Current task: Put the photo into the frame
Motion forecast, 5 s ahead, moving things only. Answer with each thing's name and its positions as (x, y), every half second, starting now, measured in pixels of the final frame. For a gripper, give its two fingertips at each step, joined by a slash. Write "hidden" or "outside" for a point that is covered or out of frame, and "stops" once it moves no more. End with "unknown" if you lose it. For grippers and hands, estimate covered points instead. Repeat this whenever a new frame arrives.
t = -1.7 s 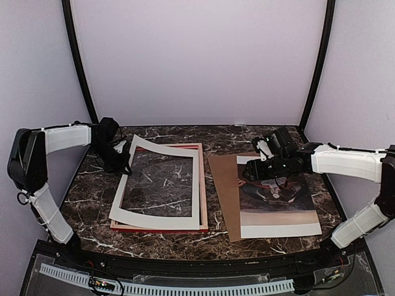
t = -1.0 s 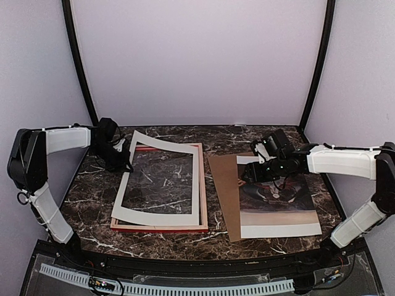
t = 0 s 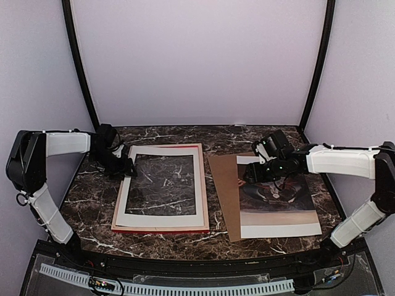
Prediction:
robot's left gripper: (125, 178)/(137, 175) (120, 164)/(136, 162) (170, 162)/(190, 164) (223, 188)/(242, 193) (235, 196)/(252, 200) stops
robot's right gripper: (244, 177)/(259, 176) (266, 175)/(282, 176) (298, 180)/(315, 186) (302, 182)/(316, 191) (300, 181)/(312, 189) (299, 181)/(307, 188) (298, 181)/(303, 186) (301, 185)/(307, 191) (300, 183)/(309, 190) (300, 184)/(307, 190) (300, 180)/(305, 184)

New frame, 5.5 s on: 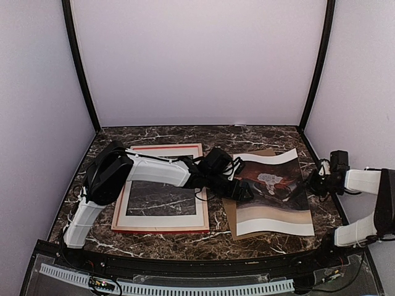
photo print with white back: (270, 191) (268, 188) (260, 192) (262, 185) (247, 165) (227, 177) (218, 179) (215, 179) (211, 178) (206, 176) (192, 169)
robot's left gripper: (236, 196)/(252, 198) (235, 195)/(251, 198) (224, 195)/(241, 198) (207, 180)/(226, 181) (192, 145)/(211, 144) (188, 133)/(205, 128) (169, 133)/(185, 125) (168, 140)/(182, 132) (174, 146)/(181, 142) (176, 143)/(177, 143) (166, 135)/(166, 135)
robot's right gripper: (301, 183)/(304, 185) (300, 186)/(301, 187) (294, 182)/(295, 182) (293, 161)/(293, 161) (262, 129)/(262, 129) (213, 138)/(213, 138) (197, 148)/(197, 148) (188, 156)/(188, 156) (183, 159)/(183, 159) (180, 160)/(182, 160) (175, 151)/(189, 149)

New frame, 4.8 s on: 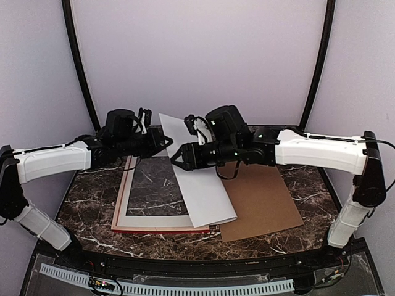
photo print with white back: (199, 174) (175, 159) (163, 175) (157, 185) (157, 184) (158, 183) (158, 183) (159, 181) (161, 171) (166, 158) (163, 166)
robot's left gripper: (171, 141)/(171, 141) (163, 113)/(163, 113) (130, 131)/(130, 131) (128, 160)/(128, 160) (128, 153)/(129, 153) (134, 153)/(134, 153) (133, 157)/(138, 155) (139, 157)/(139, 157) (143, 143)/(143, 143) (146, 130)/(146, 129) (144, 138)/(145, 137)
robot's right gripper: (171, 161)/(185, 160) (204, 122)/(218, 123) (219, 130)/(234, 129) (217, 144)/(232, 142) (215, 151)/(230, 149) (214, 153)/(229, 151) (213, 157)/(228, 154) (213, 159)/(227, 157) (214, 159)/(228, 156) stops

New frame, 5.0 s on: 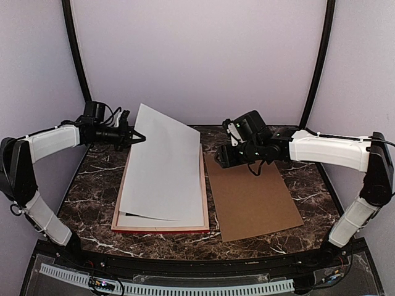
red wooden picture frame: (163, 186) (163, 186) (163, 186) (163, 186) (163, 186) (163, 186) (163, 186) (161, 186) (157, 186) (152, 186) (151, 186)
photo print with white back: (163, 167) (163, 179) (163, 182) (163, 184) (163, 186) (163, 186) (163, 186) (161, 186) (157, 186) (152, 186) (151, 186)
brown backing board: (251, 194) (251, 194) (251, 194) (251, 194) (251, 194) (251, 194) (250, 194) (246, 193) (243, 192) stops
robot's left gripper: (144, 139)/(144, 139) (145, 152)/(145, 151) (142, 159)/(146, 155) (133, 159)/(144, 153) (119, 147)/(137, 141) (176, 163)/(195, 162) (220, 196)/(240, 200) (214, 195)/(235, 199) (205, 192)/(227, 197) (197, 193)/(219, 198) (204, 193)/(226, 195)
robot's right gripper: (216, 158)/(231, 155) (216, 160)/(231, 157) (216, 162)/(231, 158) (220, 169)/(236, 165) (247, 173)/(268, 170) (279, 185)/(298, 189) (279, 185)/(296, 192) (277, 185)/(293, 191) (276, 183)/(291, 190) (274, 182)/(288, 189) (271, 184)/(280, 190)

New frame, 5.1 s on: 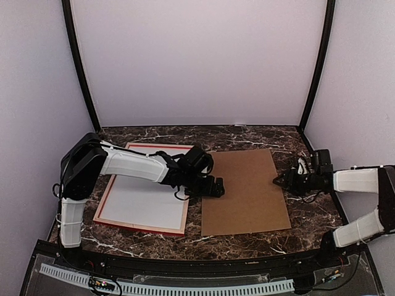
brown backing board: (241, 191) (245, 184) (248, 178) (245, 175) (232, 180) (219, 185) (226, 192) (225, 196) (196, 181) (161, 159) (140, 153)
robot's left gripper: (202, 192)/(224, 194) (211, 193)/(232, 193) (220, 195)/(239, 195) (213, 162)/(232, 159) (203, 141)/(219, 134) (201, 149)/(214, 142) (204, 161)/(207, 160) (199, 170)/(199, 170) (165, 149)/(165, 148) (117, 133)/(117, 133) (100, 133)/(99, 132)
robot's right gripper: (273, 181)/(280, 186) (269, 163)/(270, 167) (262, 140)/(263, 148) (248, 143)/(250, 151) (229, 149)/(232, 156) (219, 152)/(224, 158) (224, 154)/(230, 160) (240, 154)/(247, 161) (246, 158)/(255, 164) (244, 163)/(256, 168) (208, 191)/(223, 192)

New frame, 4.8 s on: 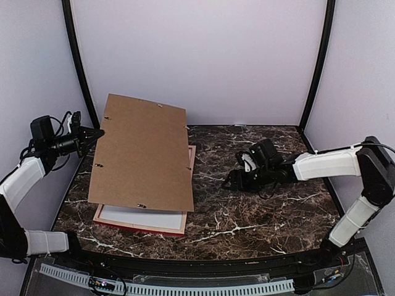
red wooden picture frame: (151, 186) (151, 186) (151, 186) (158, 187) (181, 190) stops
photo print with white back: (151, 186) (151, 186) (151, 186) (158, 187) (181, 190) stops
brown backing board: (143, 155) (135, 150) (131, 144) (131, 149) (147, 166) (156, 172) (165, 179) (173, 185) (178, 188) (180, 185) (181, 185)
robot's left gripper: (103, 133)/(103, 132) (95, 130)/(95, 129) (91, 125)/(91, 125) (92, 128)/(92, 127) (112, 144)/(112, 144) (127, 161)/(128, 160) (129, 165)/(129, 164) (136, 167)/(136, 166) (142, 171)/(142, 170) stops
robot's right gripper: (222, 186)/(236, 188) (185, 198)/(201, 197) (181, 197)/(193, 195) (196, 194)/(203, 193) (226, 194)/(232, 194) (228, 192)/(240, 193) (232, 186)/(244, 187) (233, 188)/(246, 189) (235, 189)/(248, 190) stops

